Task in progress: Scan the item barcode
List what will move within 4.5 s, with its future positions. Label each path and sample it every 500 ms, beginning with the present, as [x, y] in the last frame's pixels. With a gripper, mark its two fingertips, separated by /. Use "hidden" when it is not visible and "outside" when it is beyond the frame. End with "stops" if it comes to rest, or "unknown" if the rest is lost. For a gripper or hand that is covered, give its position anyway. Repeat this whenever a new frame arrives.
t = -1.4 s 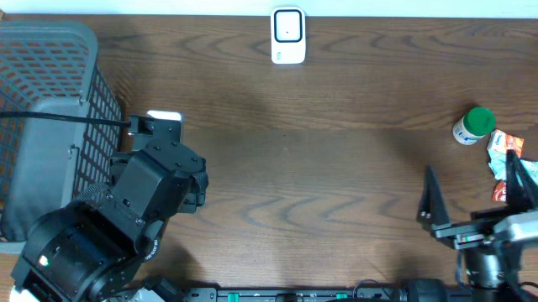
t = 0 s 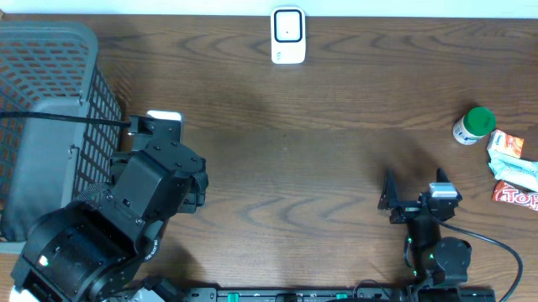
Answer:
robot's left gripper: [149, 154]/[194, 159] [149, 154]/[194, 159] [151, 143]/[197, 147] [144, 130]/[183, 125] [145, 159]/[181, 159] [149, 170]/[183, 170] stops

